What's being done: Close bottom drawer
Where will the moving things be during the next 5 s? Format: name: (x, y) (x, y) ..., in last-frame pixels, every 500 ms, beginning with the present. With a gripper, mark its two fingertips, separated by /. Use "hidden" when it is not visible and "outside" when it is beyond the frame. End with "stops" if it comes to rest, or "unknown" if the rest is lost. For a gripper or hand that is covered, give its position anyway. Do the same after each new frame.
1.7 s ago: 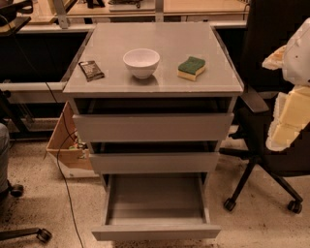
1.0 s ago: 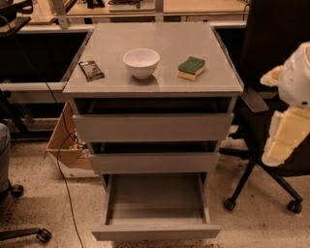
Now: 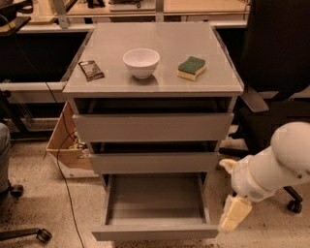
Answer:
robot gripper with yellow fingers: (223, 230)/(221, 163) (212, 240)/(212, 176) (202, 241)/(205, 183) (193, 240)/(199, 187) (183, 239)/(190, 191) (175, 239)/(183, 194) (172, 240)/(180, 197) (169, 240)/(177, 200) (169, 238)/(178, 200) (169, 235)/(177, 201) (169, 231)/(171, 208)

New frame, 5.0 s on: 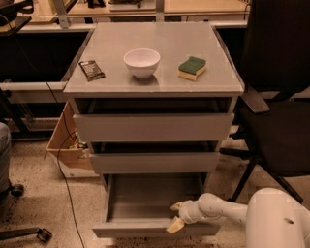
grey drawer: (156, 206) (155, 200) (155, 193) (155, 192) (155, 192) (155, 193) (155, 196) (155, 198) stops
robot gripper with yellow fingers: (169, 231)/(171, 208) (164, 216)/(166, 201) (160, 201)/(161, 194) (157, 203)/(162, 182) (157, 211)/(163, 183) (160, 207)/(162, 196) (162, 207)/(163, 202) (163, 210)/(163, 207) stops

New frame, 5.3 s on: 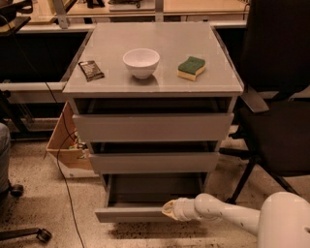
grey drawer: (155, 199) (155, 198) (155, 198) (155, 198) (155, 198) (155, 198) (155, 196) (155, 192) stops
robot gripper with yellow fingers: (162, 211)/(163, 208) (161, 216)/(164, 203) (160, 223)/(166, 195) (160, 227)/(167, 188) (158, 221)/(164, 190) (157, 215)/(161, 191) (156, 209)/(158, 195) (157, 201)/(159, 193) (158, 202)/(161, 187) (161, 209)/(168, 177) (162, 210)/(169, 181)

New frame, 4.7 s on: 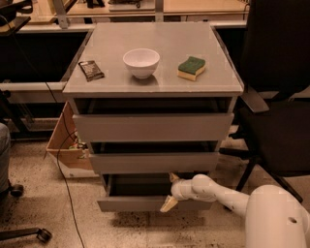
grey drawer: (155, 193) (155, 193) (155, 193) (155, 193) (155, 193) (155, 193) (155, 193) (155, 192) (155, 189) (155, 186) (155, 185)
robot gripper with yellow fingers: (162, 211)/(170, 173) (163, 210)/(168, 185) (164, 213)/(167, 201) (164, 217)/(165, 214) (164, 216)/(165, 213) (164, 212)/(165, 209) (161, 209)/(162, 206) (157, 204)/(158, 201) (153, 198)/(154, 195) (148, 193)/(149, 190) (142, 190)/(143, 187)

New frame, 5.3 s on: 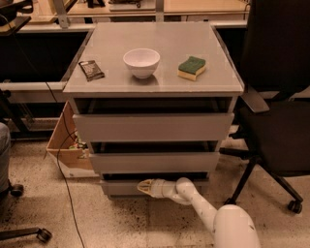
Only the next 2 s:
robot gripper with yellow fingers: (138, 188)/(139, 185) (138, 188)/(139, 185) (144, 191)/(145, 188) (157, 202)/(158, 199) (170, 213)/(171, 209)

